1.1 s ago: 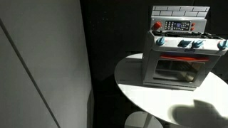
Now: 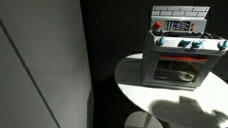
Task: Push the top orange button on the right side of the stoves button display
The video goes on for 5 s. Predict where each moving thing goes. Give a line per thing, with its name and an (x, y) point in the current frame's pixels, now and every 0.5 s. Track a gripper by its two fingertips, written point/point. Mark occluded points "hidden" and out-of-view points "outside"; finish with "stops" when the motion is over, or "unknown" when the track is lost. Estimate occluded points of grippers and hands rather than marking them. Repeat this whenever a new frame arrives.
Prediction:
black robot gripper: outside outside outside outside outside outside outside (206, 23)/(224, 26) (203, 24)/(222, 26) (199, 24)/(218, 26) (196, 25)/(215, 27)

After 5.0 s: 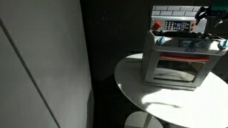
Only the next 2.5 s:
black robot gripper: (196, 25)/(215, 27) (194, 25)/(213, 27) (193, 25)/(212, 27) (194, 25)/(212, 27) (199, 25)/(218, 27) (211, 20)/(227, 22)

